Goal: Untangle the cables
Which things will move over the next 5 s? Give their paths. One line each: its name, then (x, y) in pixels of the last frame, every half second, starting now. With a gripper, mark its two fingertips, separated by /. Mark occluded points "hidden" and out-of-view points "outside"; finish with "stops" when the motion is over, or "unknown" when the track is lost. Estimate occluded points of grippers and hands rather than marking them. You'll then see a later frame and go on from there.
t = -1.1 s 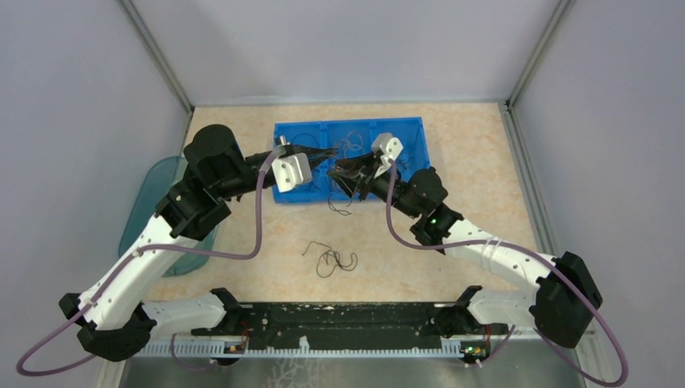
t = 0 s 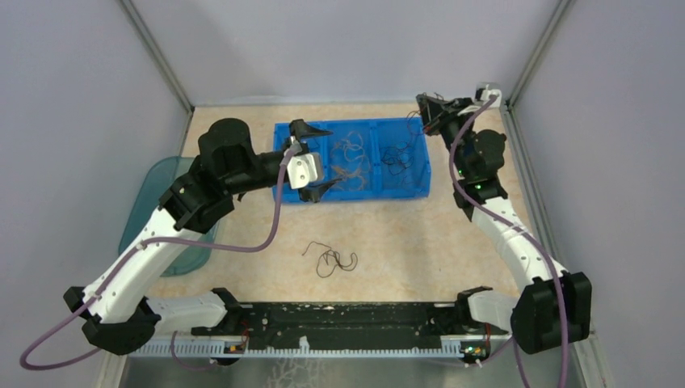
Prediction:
thin black cable: (413, 128) (417, 105) (410, 116) (401, 150) (399, 165) stops
thin black cable: (331, 258) (331, 258) (331, 258) (331, 258) (331, 258) (330, 256) (329, 253) (346, 219) (382, 152) (396, 132) (395, 160)
robot's left gripper: (333, 135)/(342, 178) (329, 160)/(333, 202) (320, 188)/(321, 227) (301, 170)/(311, 202) (301, 165)/(311, 198) (281, 163)/(294, 192) (277, 165)/(290, 193) (278, 164)/(290, 193) (277, 161)/(290, 191) (274, 154)/(292, 179) (269, 164)/(290, 183)
robot's right gripper: (419, 95)/(419, 95) (424, 64)/(425, 64) (419, 74)/(419, 74) (400, 123)/(407, 124) (395, 120)/(410, 120) (338, 227)/(350, 213) (332, 260)/(338, 253) (340, 218)/(340, 218) (382, 133)/(383, 133) (405, 124)/(406, 124) (393, 132)/(417, 130)

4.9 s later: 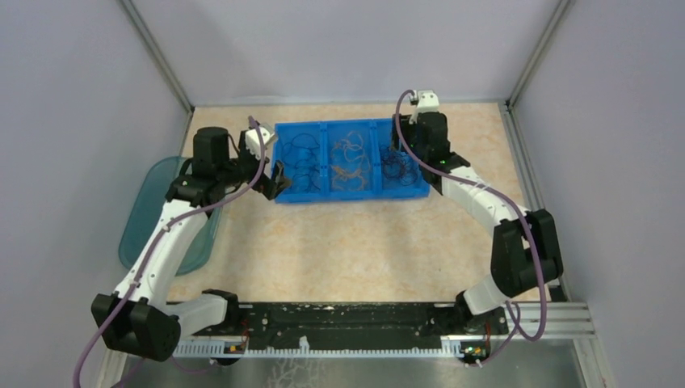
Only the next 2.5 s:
robot's left gripper: (269, 161)/(291, 181) (264, 184)/(287, 199) (261, 198)/(284, 210) (243, 186)/(268, 192) (242, 186)/(268, 191) (238, 180)/(266, 183)
robot's right gripper: (393, 133)/(415, 131) (419, 152)/(453, 154) (463, 197)/(495, 211) (456, 193)/(486, 202) (444, 188)/(475, 192) (444, 185)/(475, 189)

